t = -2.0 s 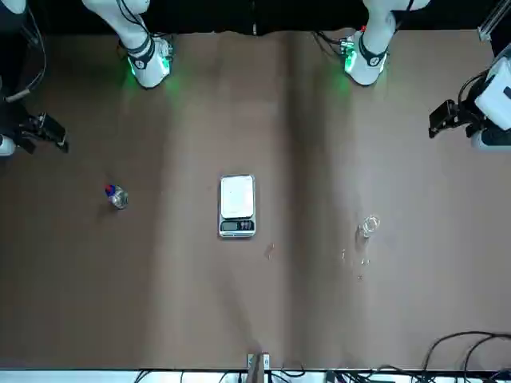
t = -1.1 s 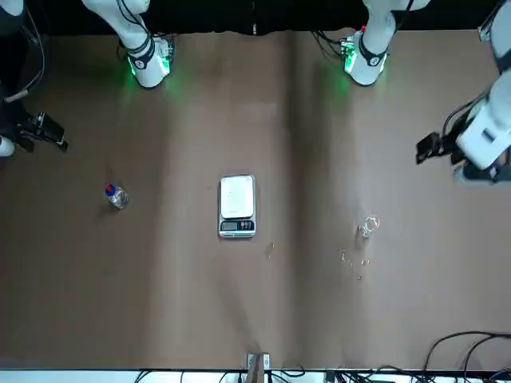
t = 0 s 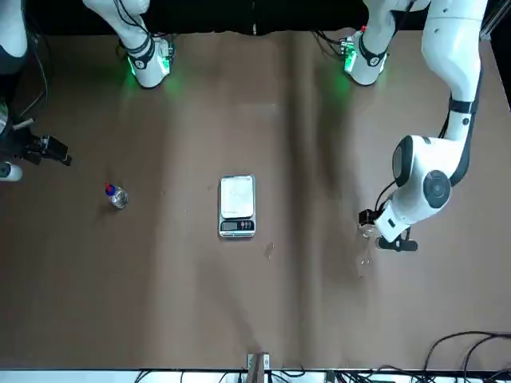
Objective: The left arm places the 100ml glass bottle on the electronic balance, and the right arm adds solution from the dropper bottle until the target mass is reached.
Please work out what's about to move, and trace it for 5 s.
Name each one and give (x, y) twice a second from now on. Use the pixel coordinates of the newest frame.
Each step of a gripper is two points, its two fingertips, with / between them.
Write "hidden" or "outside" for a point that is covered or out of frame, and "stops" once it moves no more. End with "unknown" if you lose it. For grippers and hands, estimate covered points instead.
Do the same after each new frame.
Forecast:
clear glass bottle: (369, 227) (369, 227) (369, 227) (369, 228) (372, 234) (354, 224) (301, 201) (254, 192) (243, 193) stops
left gripper: (71, 158)/(69, 166) (84, 180)/(81, 188) (97, 186)/(95, 194) (108, 185)/(106, 193) stops
right gripper: (360, 217)/(362, 227) (358, 214)/(362, 227) (361, 216)/(366, 228) (363, 218)/(366, 229) (365, 224)/(369, 234) (346, 216)/(351, 226) (293, 193)/(300, 203) (249, 185)/(258, 191) (237, 188)/(248, 191) stops

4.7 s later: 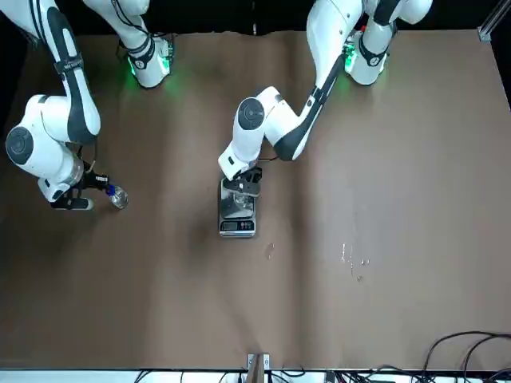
dropper with red bulb: (113, 193) (113, 193) (113, 193) (113, 193) (113, 193) (113, 193) (111, 191) (108, 189) (104, 186) (101, 184) (98, 182)
left gripper: (110, 186)/(108, 191) (110, 186)/(108, 191) (110, 186)/(108, 191) (110, 186)/(108, 191) (110, 186)/(108, 191) (110, 186)/(108, 191) (108, 185)/(106, 190) (105, 183)/(103, 187) (101, 180)/(99, 185) (97, 178)/(95, 182) (95, 176)/(92, 181)
right gripper: (236, 187)/(248, 190) (233, 185)/(250, 189) (242, 185)/(257, 193) (305, 175)/(308, 187) (392, 148)/(393, 160) (413, 145)/(413, 155) (419, 148)/(419, 157) stops

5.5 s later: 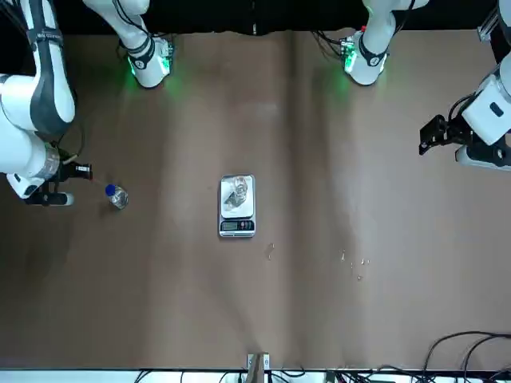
dropper with red bulb: (97, 180) (104, 174) (117, 172) (131, 170) (146, 167) (161, 163) (182, 160) (204, 167) (223, 170) (231, 171) (235, 176)
left gripper: (93, 175)/(90, 180) (99, 168)/(97, 173) (112, 167)/(109, 172) (127, 164)/(125, 169) (144, 161)/(141, 165) (159, 156)/(156, 160) (181, 152)/(178, 156) (205, 160)/(201, 163) (223, 163)/(219, 166) (231, 164)/(227, 167) (234, 168)/(230, 171)
right gripper: (420, 146)/(421, 155) (421, 138)/(422, 147) (425, 135)/(426, 144) (425, 135)/(426, 144) (425, 135)/(426, 144) (425, 135)/(426, 144) (426, 136)/(427, 145) stops

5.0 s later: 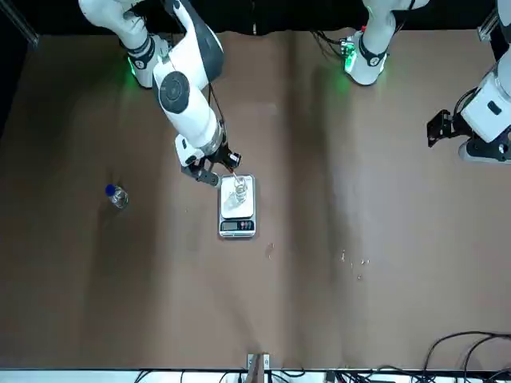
dropper with red bulb: (235, 176) (235, 176) (235, 176) (234, 176) (213, 178) (156, 179) (104, 179) (94, 175) (94, 175) (93, 178) (95, 180)
left gripper: (234, 168)/(230, 171) (234, 169)/(231, 172) (234, 169)/(231, 172) (233, 170)/(229, 172) (213, 170)/(209, 173) (153, 171)/(150, 175) (100, 171)/(96, 176) (89, 167)/(86, 172) (89, 167)/(86, 172) (89, 170)/(86, 175) (92, 172)/(89, 177)

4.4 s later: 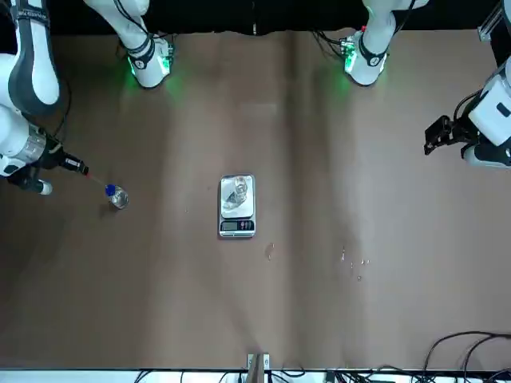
dropper with red bulb: (93, 178) (95, 179) (97, 181) (98, 182) (99, 183) (100, 184) stops
left gripper: (89, 170)/(85, 175) (91, 171)/(88, 176) (94, 173)/(91, 178) (95, 174)/(92, 179) (96, 175)/(92, 180) (97, 177)/(94, 182) stops

